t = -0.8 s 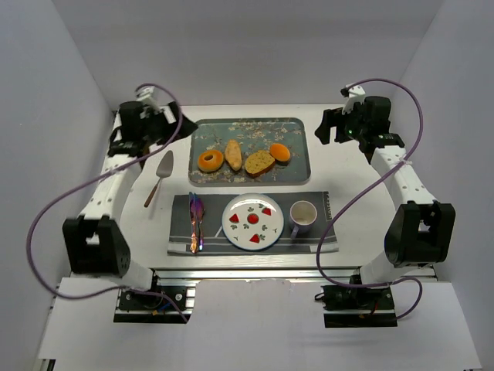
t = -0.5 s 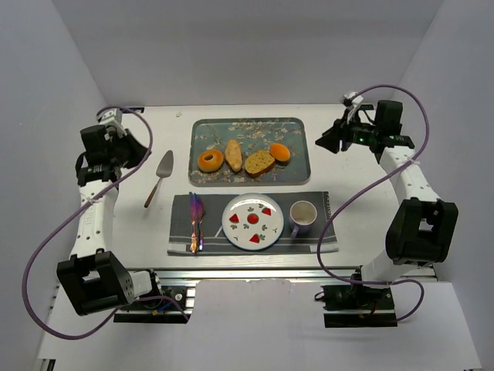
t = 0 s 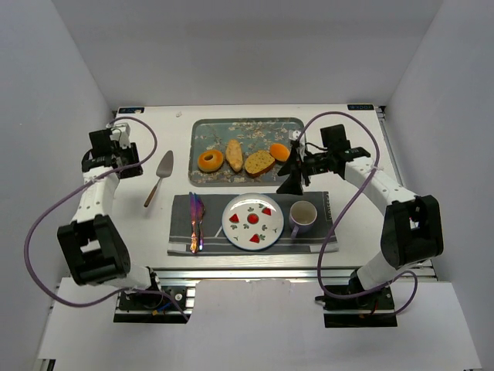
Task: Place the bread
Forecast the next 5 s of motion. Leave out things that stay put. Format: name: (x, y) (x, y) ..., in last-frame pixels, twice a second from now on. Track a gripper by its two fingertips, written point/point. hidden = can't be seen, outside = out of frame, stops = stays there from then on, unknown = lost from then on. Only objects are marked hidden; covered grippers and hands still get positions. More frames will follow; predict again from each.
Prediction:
metal cake server with wooden handle: (161, 175) (161, 175) (161, 175) (159, 175) (165, 160) (202, 173) (212, 184) (211, 184) (211, 182) (209, 181) (201, 177)
robot's left gripper: (132, 171)/(142, 170) (146, 186)/(159, 185) (150, 200)/(163, 197) (154, 195)/(159, 194) (158, 186)/(160, 185) (200, 190)/(201, 189) (202, 203)/(204, 202) (202, 198)/(203, 197) (203, 196)/(204, 195) (202, 199)/(204, 199) (197, 194)/(199, 193)
robot's right gripper: (276, 190)/(277, 174) (281, 184)/(286, 167) (283, 183)/(287, 167) (283, 183)/(287, 166) (285, 181)/(289, 166) (291, 166)/(291, 166) (291, 163)/(291, 163) stops

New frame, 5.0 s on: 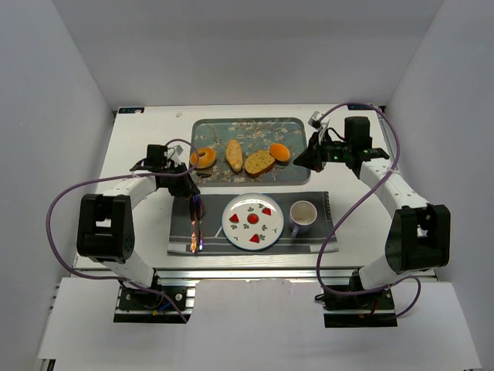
orange bagel: (203, 158) (206, 156) (238, 182) (255, 205) (245, 215) (243, 221) (257, 218) (266, 219) (268, 222) stops
metal cake server with wooden handle: (200, 177) (200, 177) (226, 200) (239, 221) (230, 229) (228, 235) (243, 234) (248, 240) (236, 240) (186, 193) (154, 167)
robot's left gripper: (196, 193)/(198, 192) (193, 196)/(195, 196) (217, 218)/(219, 219) (226, 239)/(228, 239) (221, 246)/(223, 246) (219, 253)/(221, 253) (235, 253)/(238, 253) (236, 256)/(237, 255) (220, 270)/(222, 269) (196, 208)/(198, 207) (146, 185)/(148, 184)

